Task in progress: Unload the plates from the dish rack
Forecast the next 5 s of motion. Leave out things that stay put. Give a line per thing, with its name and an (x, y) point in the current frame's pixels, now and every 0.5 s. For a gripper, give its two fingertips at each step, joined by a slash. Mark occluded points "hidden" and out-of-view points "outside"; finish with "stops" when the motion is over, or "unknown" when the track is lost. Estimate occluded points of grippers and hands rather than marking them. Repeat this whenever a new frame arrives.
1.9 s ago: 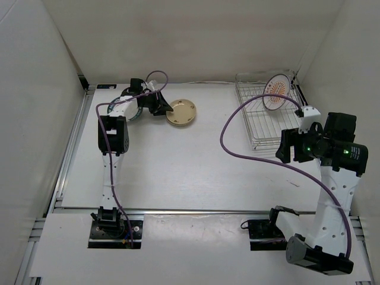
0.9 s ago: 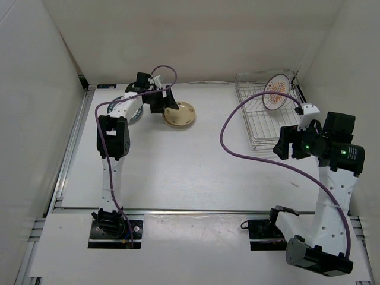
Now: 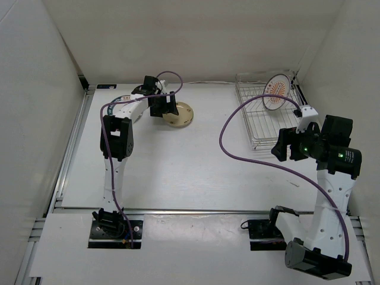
white plate with orange sunburst: (277, 92) (277, 92) (277, 92) (277, 92) (276, 92) (273, 91) (282, 77) (222, 120) (193, 137) (188, 133) (186, 132)
robot's left gripper: (164, 116)/(178, 114) (161, 117)/(176, 116) (156, 97)/(170, 98) (162, 111)/(171, 113) (162, 118)/(171, 120) (161, 118)/(170, 120) (160, 116)/(169, 120) (161, 116)/(169, 120) (165, 122)/(171, 124) (168, 125)/(170, 125) (169, 126)/(169, 126)
robot's right gripper: (273, 150)/(290, 147) (277, 143)/(296, 140) (289, 96)/(308, 96) (283, 94)/(296, 95) (282, 89)/(290, 90) (284, 91)/(284, 91) (296, 77)/(296, 77) (236, 107)/(236, 107) (205, 132)/(205, 132) (202, 125)/(202, 125) (200, 125)/(201, 125)

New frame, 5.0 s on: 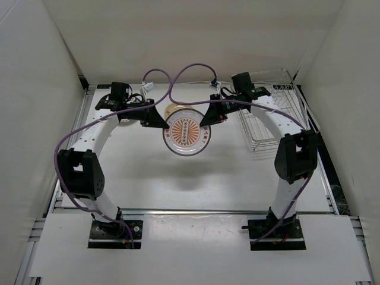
white plate with orange sunburst: (186, 132) (189, 129) (160, 101) (130, 94) (127, 102) (125, 105) stops
robot's left gripper: (169, 126)/(169, 126) (171, 124)/(171, 123) (147, 106)/(147, 106) (115, 99)/(115, 99) (113, 108)/(114, 107) (112, 110)/(112, 109) (108, 115)/(112, 108) (102, 118)/(109, 110) (93, 80)/(110, 78) (90, 119)/(113, 120) (83, 140)/(105, 137)
robot's right gripper: (200, 125)/(201, 125) (216, 126)/(223, 122) (273, 140)/(289, 132) (292, 165)/(312, 158) (286, 162)/(305, 157) (283, 160)/(302, 156) (281, 158)/(300, 154) (280, 152)/(299, 149) (295, 111)/(317, 113) (285, 104)/(310, 103) (278, 140)/(304, 141)

